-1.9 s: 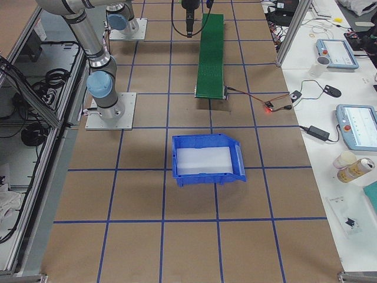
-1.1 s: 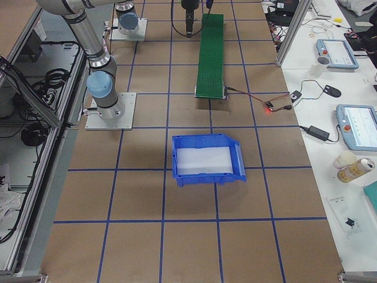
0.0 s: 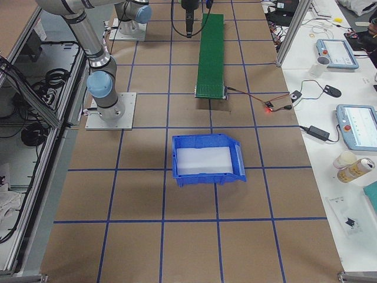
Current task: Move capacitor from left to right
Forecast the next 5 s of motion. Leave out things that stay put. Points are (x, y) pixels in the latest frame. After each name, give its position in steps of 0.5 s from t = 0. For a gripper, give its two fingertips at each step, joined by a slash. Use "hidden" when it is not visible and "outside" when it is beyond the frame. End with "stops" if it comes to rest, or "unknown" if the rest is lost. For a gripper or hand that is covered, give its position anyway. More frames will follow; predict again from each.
robot's left gripper: outside outside outside outside outside outside outside outside outside outside/(213, 2) (217, 8)/(217, 10)

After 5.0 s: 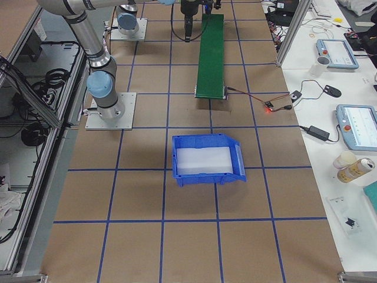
robot's left gripper: (217, 7)/(217, 10) (218, 15)/(218, 18) (215, 17)/(216, 20) (213, 18)/(213, 21) (214, 18)/(215, 21) (215, 14)/(216, 20) (206, 2)/(208, 9) outside outside stops
robot's right gripper: (187, 31)/(187, 42) (190, 31)/(190, 42) (190, 31)/(190, 42) (190, 31)/(190, 42) (190, 31)/(190, 42) (190, 31)/(190, 42) (192, 35)/(192, 45) (201, 46)/(202, 56) (204, 53)/(204, 64) stops

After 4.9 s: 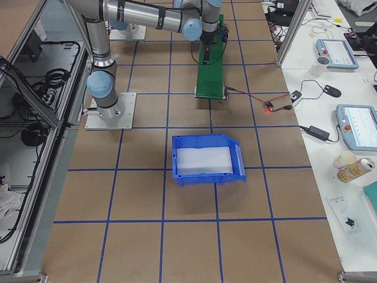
small dark capacitor: hidden hidden hidden (210, 55) (210, 59) (210, 63) (210, 67) (210, 71) (215, 80) (216, 101) (209, 130)
robot's right gripper: (204, 53)/(204, 64) (204, 53)/(205, 64) (211, 56)/(211, 67) (216, 55)/(217, 67) (217, 55)/(217, 67) (213, 59)/(212, 71) (212, 62)/(211, 74) (210, 68)/(210, 75) (213, 77)/(214, 81) (219, 100)/(221, 104) (213, 137)/(216, 142)

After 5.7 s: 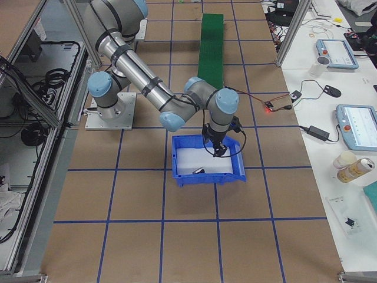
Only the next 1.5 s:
robot's right gripper: (206, 143)/(215, 155) (207, 100)/(215, 114) (201, 56)/(206, 69) (197, 40)/(199, 51)

